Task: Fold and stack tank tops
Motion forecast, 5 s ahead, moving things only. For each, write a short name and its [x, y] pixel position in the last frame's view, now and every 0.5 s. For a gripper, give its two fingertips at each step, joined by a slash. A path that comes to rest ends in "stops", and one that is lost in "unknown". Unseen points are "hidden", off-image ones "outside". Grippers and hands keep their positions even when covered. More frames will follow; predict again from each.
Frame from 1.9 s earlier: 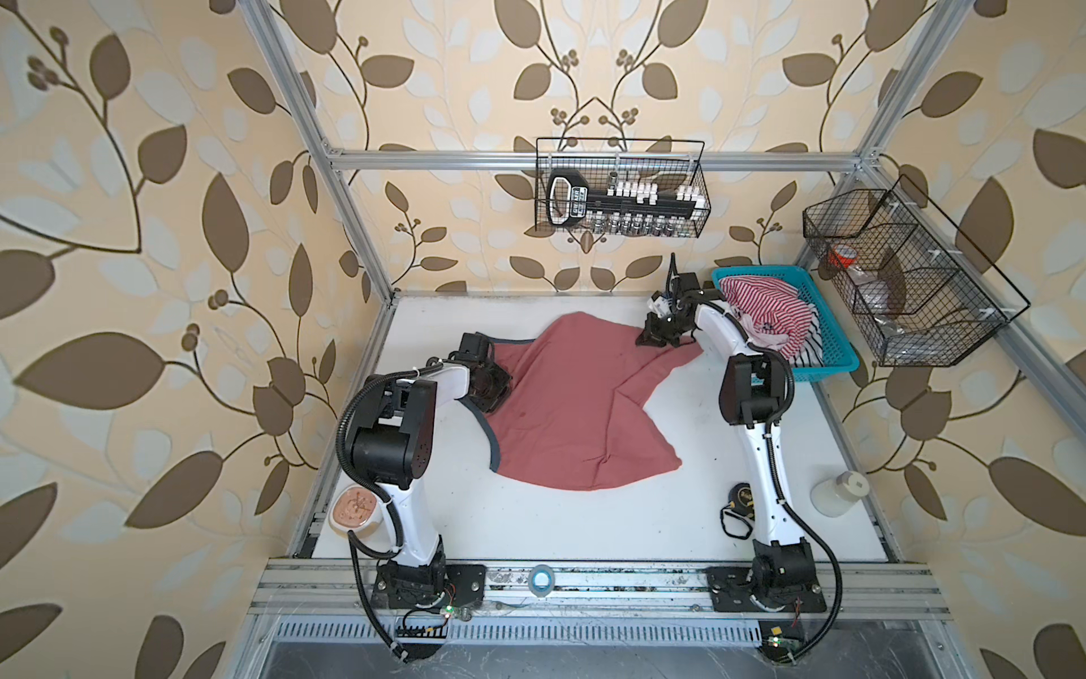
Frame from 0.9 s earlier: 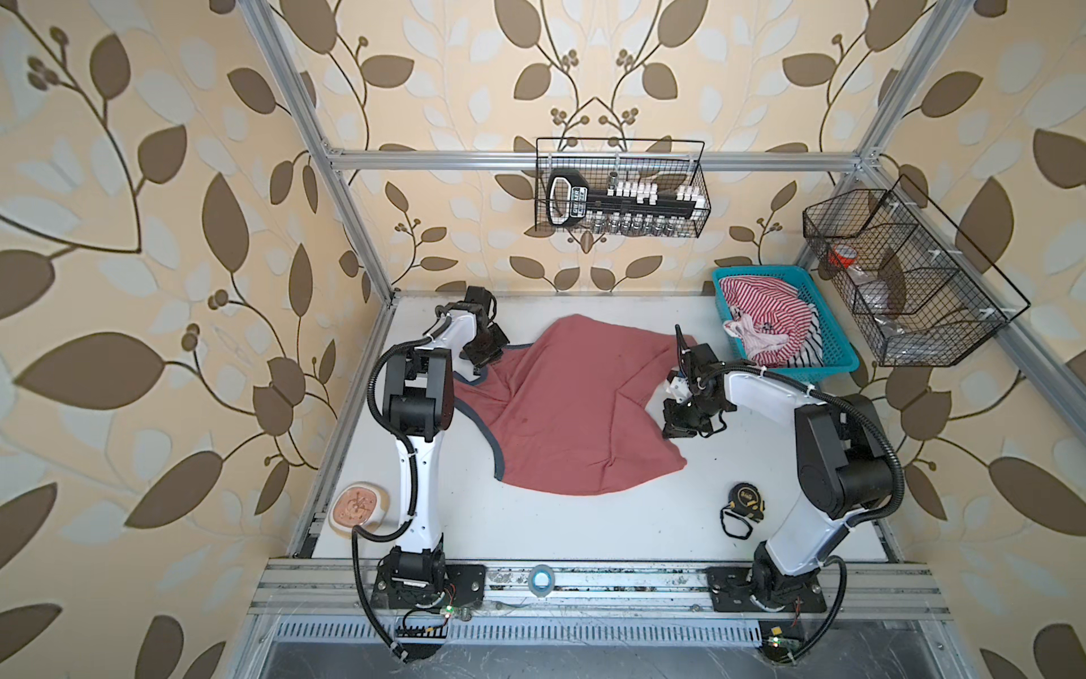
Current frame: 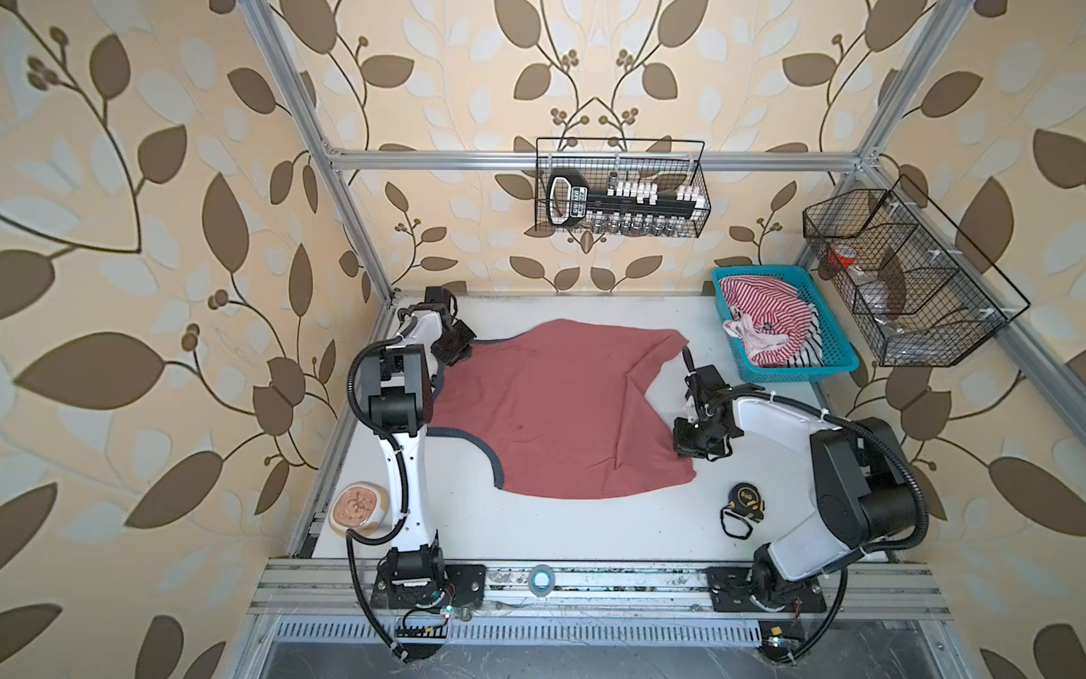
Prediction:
robot's left gripper: [467, 354]/[468, 353] [465, 349]/[465, 348] [458, 347]/[458, 347] [482, 348]/[485, 347] [493, 369]/[494, 368] [483, 366]/[484, 365] [484, 365]/[487, 363] [492, 361]/[509, 354] [476, 466]/[494, 461] [481, 473]/[498, 466] [483, 478]/[499, 471]
robot's right gripper: [681, 455]/[681, 455] [699, 477]/[699, 477] [705, 469]/[706, 469] [683, 376]/[683, 376] [662, 357]/[662, 357] [671, 353]/[672, 353] [682, 349]/[682, 349] [669, 397]/[678, 398] [685, 469]/[695, 470] [687, 487]/[698, 489] [686, 493]/[697, 495]

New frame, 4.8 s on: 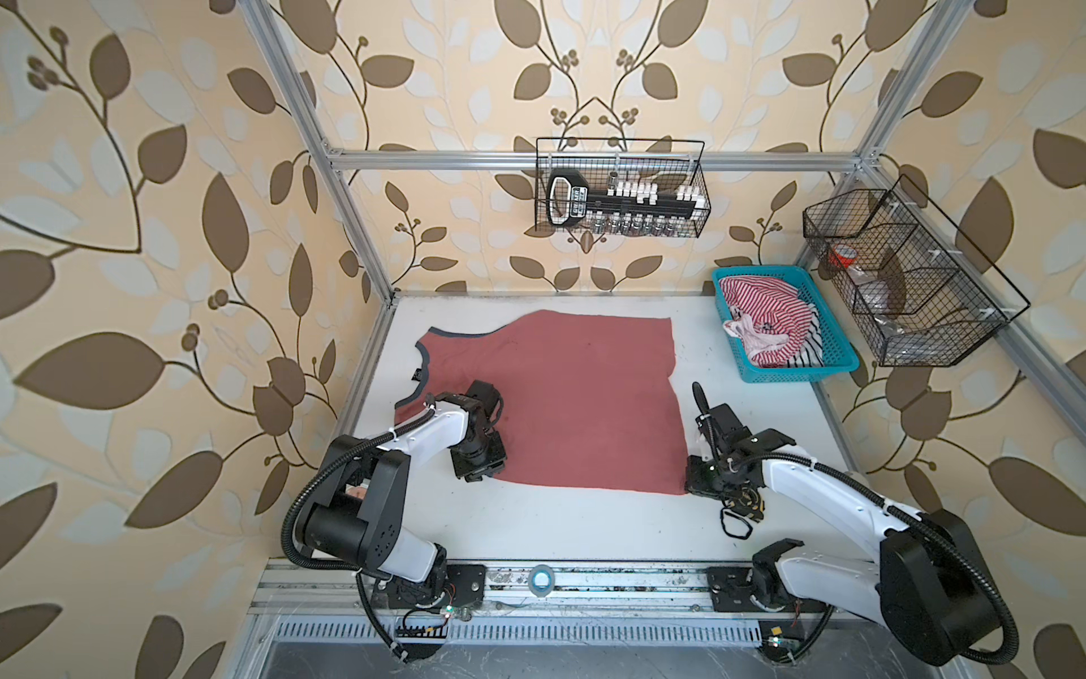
robot's left gripper: [482, 478]/[498, 471] [487, 476]/[495, 472] [491, 474]/[493, 473] [489, 469]/[491, 468] [487, 476]/[490, 475] [493, 449]/[495, 448] [497, 432]/[499, 432] [501, 423]/[503, 422] [501, 423]/[512, 421] [493, 400]/[508, 395] [510, 429]/[515, 428]
robot's right gripper: [686, 489]/[697, 491] [684, 491]/[694, 493] [684, 491]/[684, 491] [696, 482]/[696, 482] [704, 484]/[705, 484] [698, 463]/[699, 463] [691, 443]/[692, 443] [683, 431]/[684, 431] [679, 423]/[680, 423] [679, 400]/[689, 401] [669, 441]/[676, 441]

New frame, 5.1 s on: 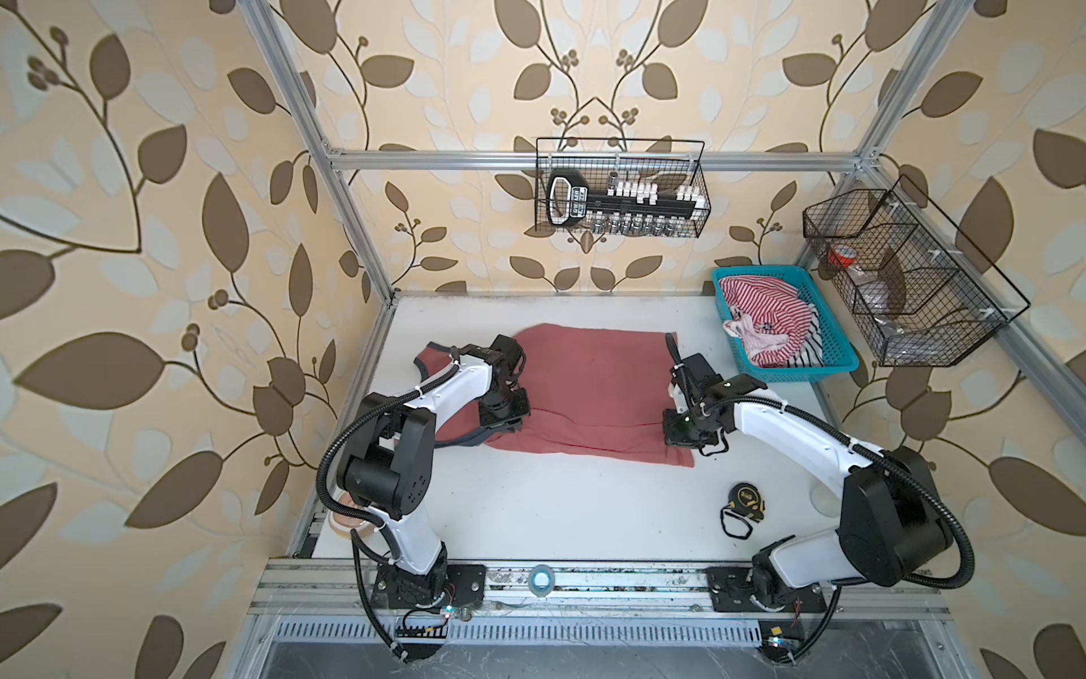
robot's right gripper: [666, 442]/[673, 442] [664, 457]/[673, 458] [667, 461]/[668, 461] [676, 460]/[677, 460] [695, 460]/[696, 460] [687, 455]/[692, 455] [658, 462]/[667, 463] [672, 469]/[680, 470] [688, 455]/[698, 457] [677, 430]/[689, 433] [678, 431]/[678, 431]

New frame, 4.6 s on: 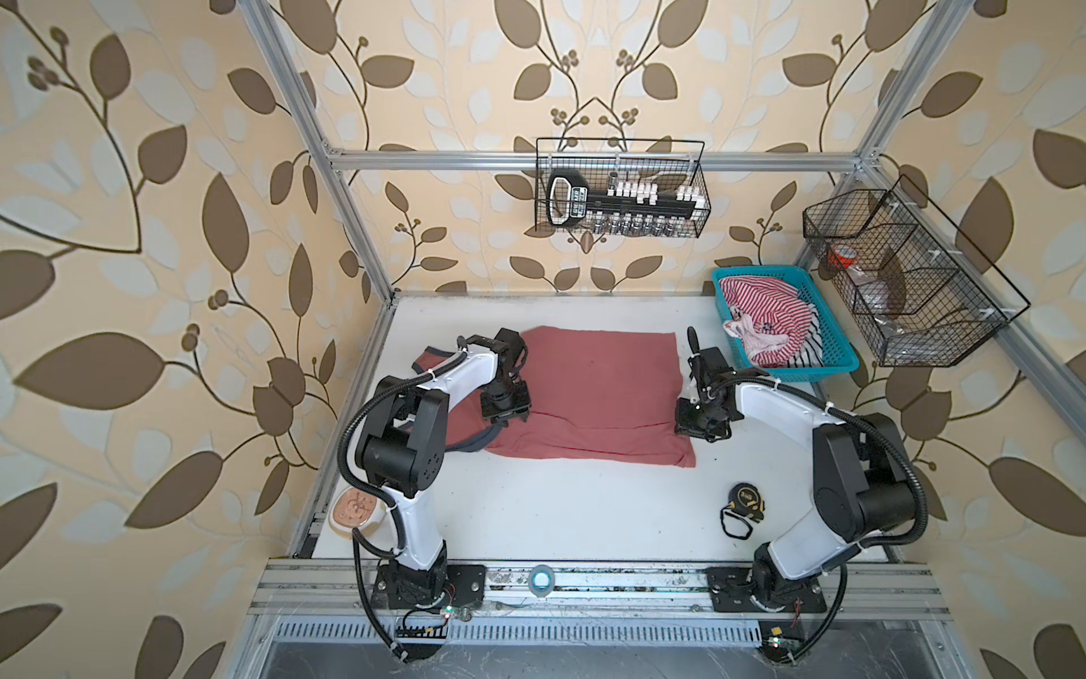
robot's left gripper: [508, 425]/[524, 420] [501, 428]/[510, 424] [498, 412]/[514, 406] [505, 341]/[520, 334] [516, 328]/[528, 320] [519, 328]/[528, 321] [524, 327]/[526, 325] [525, 323]/[525, 323] [521, 311]/[522, 310] [515, 320]/[520, 317] [513, 321]/[521, 316]
robot's right gripper: [676, 431]/[687, 433] [680, 430]/[680, 430] [677, 402]/[684, 404] [670, 349]/[677, 352] [664, 325]/[672, 329] [667, 330]/[675, 335] [668, 331]/[672, 334] [665, 336]/[665, 336] [662, 320]/[662, 320] [660, 363]/[660, 363] [667, 409]/[667, 409]

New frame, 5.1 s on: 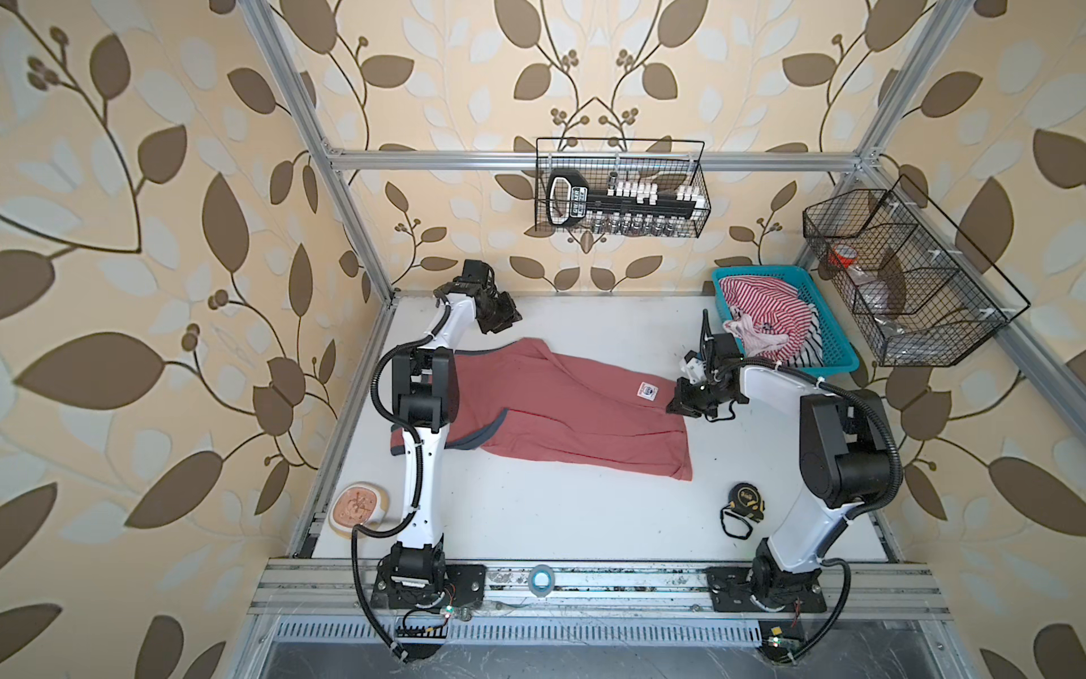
robot's left gripper: [514, 323]/[523, 317] [537, 342]/[545, 338] [535, 348]/[535, 348] [521, 344]/[521, 344] [550, 334]/[563, 329] [536, 363]/[549, 360] [530, 364]/[531, 364] [525, 356]/[526, 355] [518, 392]/[524, 387] [521, 341]/[530, 335] [521, 367]/[527, 365]

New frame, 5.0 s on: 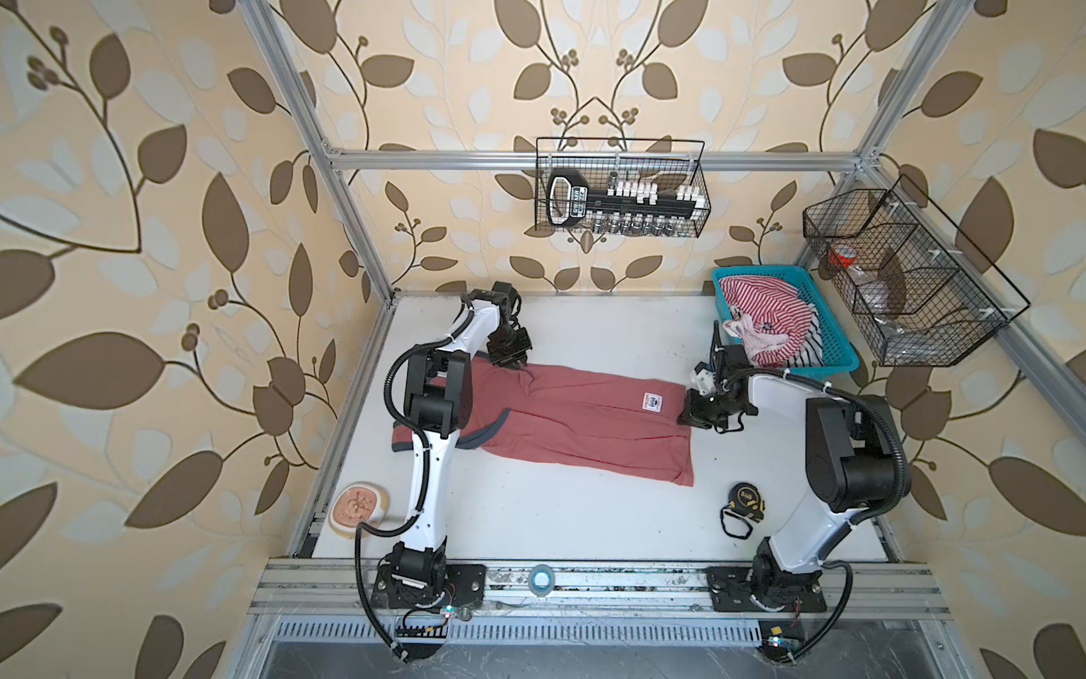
red tank top with grey trim: [541, 418] [542, 419] [543, 420] [543, 421] [543, 421] [543, 421] [543, 421] [543, 421] [544, 421] [568, 422] [584, 424]
robot's left gripper: [521, 367]/[527, 365] [498, 383]/[503, 381] [482, 376]/[489, 373] [533, 354]/[539, 352] [519, 392]/[525, 390] [511, 397]/[518, 395] [503, 390]/[510, 387] [490, 386]/[496, 383] [492, 375]/[495, 374] [549, 347]/[549, 347] [593, 336]/[594, 336]
robot's right gripper: [679, 421]/[679, 421] [679, 423]/[679, 423] [680, 424]/[680, 424] [680, 423]/[685, 424] [680, 423]/[686, 425] [685, 422]/[692, 424] [681, 406]/[689, 408] [639, 405]/[640, 405] [642, 425]/[642, 425] [637, 464]/[638, 464] [619, 493]/[619, 493]

